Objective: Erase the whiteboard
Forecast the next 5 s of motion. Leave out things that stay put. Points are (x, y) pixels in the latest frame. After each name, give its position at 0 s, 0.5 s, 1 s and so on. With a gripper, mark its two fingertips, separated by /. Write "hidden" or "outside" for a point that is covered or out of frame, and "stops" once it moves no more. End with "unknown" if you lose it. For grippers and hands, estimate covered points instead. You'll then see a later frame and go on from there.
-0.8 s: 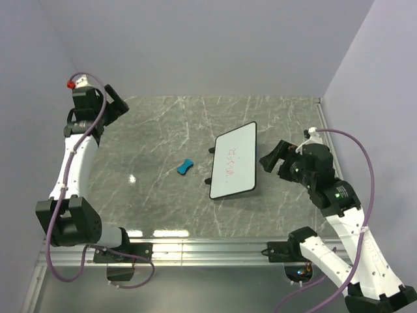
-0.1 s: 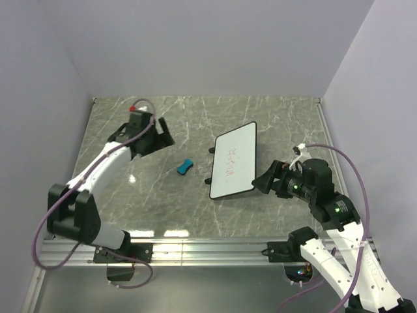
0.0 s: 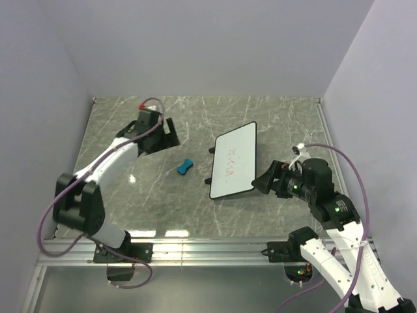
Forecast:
blue bone-shaped eraser: (185, 167) (185, 167) (185, 167) (184, 167) (202, 160) (221, 153) (235, 155) (226, 155) (230, 153) (233, 150) (234, 157)
robot's left gripper: (158, 149)/(178, 142) (174, 158)/(193, 159) (175, 165)/(193, 167) (184, 165)/(185, 165) (197, 139)/(197, 139) (219, 140)/(220, 140) (237, 152)/(237, 152) (229, 156)/(230, 156) (226, 153)/(226, 153) (240, 150)/(240, 150) (223, 156)/(223, 156)
robot's right gripper: (253, 182)/(268, 185) (253, 179)/(269, 182) (253, 179)/(269, 183) (250, 159)/(267, 163) (249, 135)/(258, 139) (248, 142)/(254, 145) (247, 144)/(248, 144) (249, 146)/(249, 146) stops

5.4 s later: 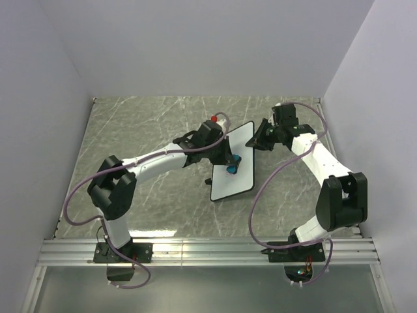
blue bone-shaped eraser: (234, 164) (227, 166) (224, 167) (236, 173) (224, 173) (212, 170) (195, 155) (172, 157) (167, 166) stops
black-framed whiteboard: (233, 161) (234, 160) (234, 158) (235, 155) (235, 153) (233, 152) (231, 154) (229, 158) (228, 162) stops
robot's left gripper: (235, 164)/(235, 164) (229, 166)/(229, 166) (225, 167)/(226, 167) (237, 174)/(237, 174) (225, 172)/(225, 172) (214, 172)/(214, 172) (196, 150)/(197, 150) (164, 158)/(164, 158) (153, 162)/(168, 156) (150, 145)/(167, 140) (147, 101)/(165, 94)
robot's right gripper: (248, 145)/(248, 145) (249, 144)/(249, 144) (248, 142)/(249, 142) (249, 138)/(250, 139) (250, 136)/(251, 137) (248, 135)/(249, 135) (249, 139)/(249, 139) (247, 145)/(247, 145) (243, 152)/(250, 156) (255, 151)/(270, 158) (271, 169)/(286, 172)

